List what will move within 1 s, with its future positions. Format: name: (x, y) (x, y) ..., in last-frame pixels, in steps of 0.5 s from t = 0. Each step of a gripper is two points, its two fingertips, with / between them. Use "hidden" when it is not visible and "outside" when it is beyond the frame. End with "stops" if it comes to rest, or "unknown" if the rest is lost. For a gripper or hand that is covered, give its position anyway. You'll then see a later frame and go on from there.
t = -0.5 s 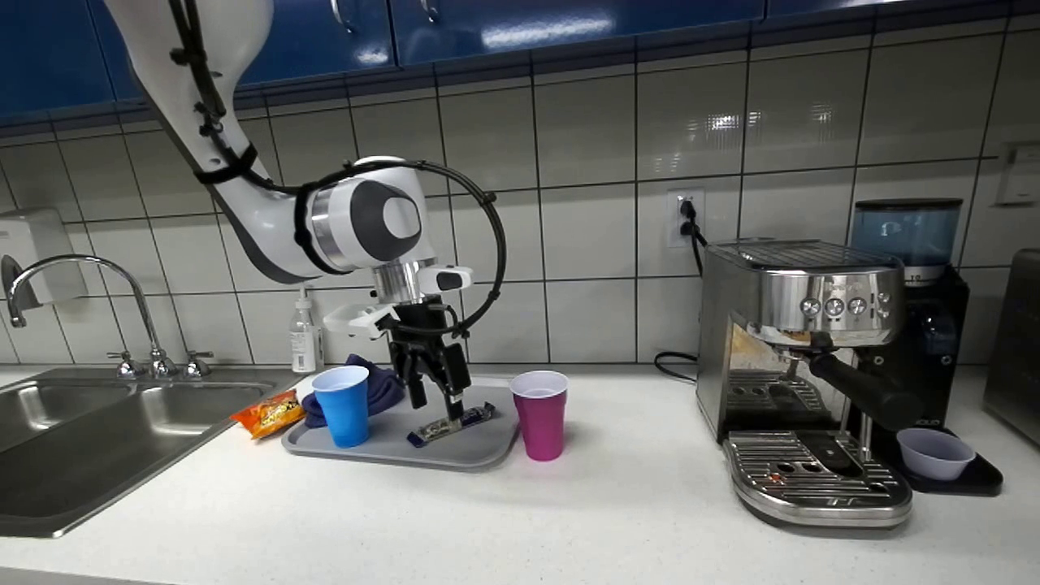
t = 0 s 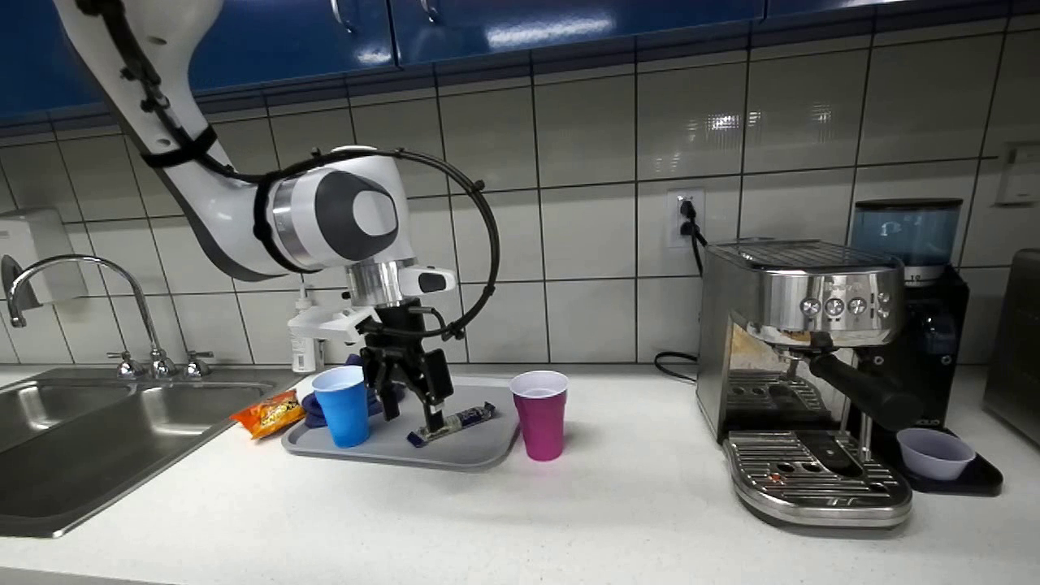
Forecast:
gripper: (437, 429)/(394, 420) (416, 437)/(366, 430) (413, 441)/(361, 434)

